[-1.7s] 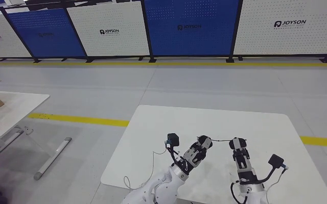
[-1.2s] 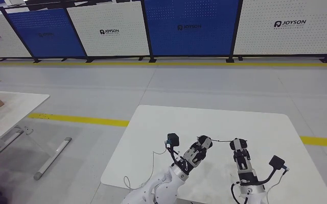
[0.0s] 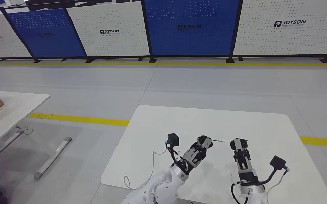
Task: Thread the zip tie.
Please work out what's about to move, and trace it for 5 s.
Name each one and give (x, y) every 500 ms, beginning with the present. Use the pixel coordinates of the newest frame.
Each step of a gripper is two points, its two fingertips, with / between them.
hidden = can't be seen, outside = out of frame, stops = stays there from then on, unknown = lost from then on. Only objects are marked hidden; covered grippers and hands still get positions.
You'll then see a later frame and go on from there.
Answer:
black zip tie: (234, 141) (234, 141) (234, 141) (232, 141) (233, 140) (234, 140) (234, 141) (232, 141) (230, 140) (229, 139) (228, 139)
robot's right gripper: (236, 138)/(236, 138) (235, 138)/(235, 138) (235, 138)/(235, 138) (233, 137)/(234, 137) (235, 137)/(235, 137) (233, 137)/(233, 137) (236, 138)/(236, 138) (234, 137)/(234, 137) (232, 137)/(232, 137) (230, 136)/(230, 136) (229, 134)/(229, 134)

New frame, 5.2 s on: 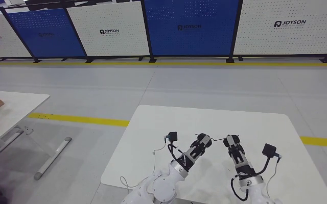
robot's left gripper: (209, 135)/(209, 135) (207, 134)/(207, 134) (206, 133)/(207, 133) (206, 132)/(206, 132) (209, 135)/(209, 135) (213, 138)/(213, 138) (212, 138)/(212, 138) (211, 139)/(217, 140) (215, 139)/(215, 139) (215, 139)/(216, 139) (218, 142)/(219, 142)

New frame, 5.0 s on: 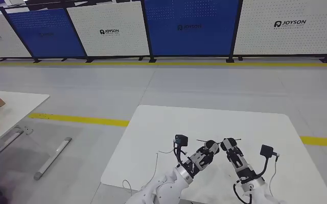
black zip tie: (208, 142) (207, 141) (206, 141) (206, 140) (205, 139) (206, 140) (208, 140) (209, 139) (208, 139) (208, 140) (205, 136)
black zip tie: (228, 141) (227, 141) (226, 142) (226, 142) (225, 141) (226, 142) (226, 142) (227, 142) (225, 142) (225, 142) (222, 136)
robot's left gripper: (218, 142)/(219, 142) (217, 142)/(217, 142) (216, 141)/(216, 141) (216, 140)/(216, 141) (214, 138)/(214, 138) (216, 140)/(217, 140) (217, 141)/(217, 141) (212, 138)/(217, 140) (212, 137)/(214, 138) (213, 138)/(213, 138) (208, 132)/(208, 132)
robot's right gripper: (224, 138)/(224, 138) (223, 139)/(223, 139) (222, 139)/(222, 139) (224, 137)/(227, 139) (223, 139)/(227, 140) (225, 140)/(225, 140) (226, 141)/(226, 141) (228, 140)/(228, 140) (227, 140)/(227, 140) (225, 141)/(227, 141) (233, 144)/(241, 147)

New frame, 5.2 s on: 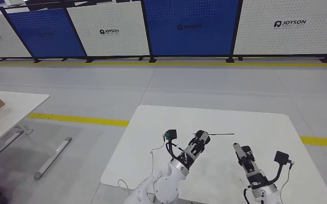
robot's right gripper: (235, 144)/(240, 147) (226, 147)/(244, 143) (220, 151)/(243, 144) (215, 148)/(238, 141) (215, 145)/(239, 140) (215, 144)/(239, 139) (213, 142)/(229, 137) (211, 141)/(221, 137) (211, 140)/(219, 137) (211, 139)/(219, 136) (211, 138)/(216, 136)

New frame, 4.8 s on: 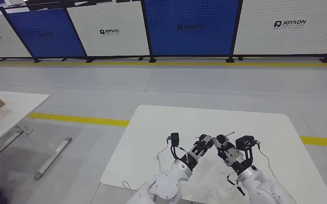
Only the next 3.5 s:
black zip tie: (207, 137) (207, 137) (207, 137) (206, 137) (205, 137) (205, 137) (203, 137) (194, 134)
black zip tie: (223, 137) (219, 137) (217, 137) (215, 138) (211, 139) (211, 139) (208, 137) (200, 133)
robot's left gripper: (210, 135)/(210, 134) (210, 134)/(211, 134) (211, 134)/(212, 134) (211, 133)/(211, 133) (210, 133)/(210, 132) (210, 133)/(210, 133) (208, 134)/(208, 134) (199, 130)/(199, 129)
robot's right gripper: (212, 138)/(217, 136) (214, 137)/(214, 137) (212, 138)/(212, 138) (211, 139)/(211, 139) (210, 140)/(210, 140) (210, 140)/(210, 140) (230, 140)/(247, 136) (264, 140)/(274, 142)

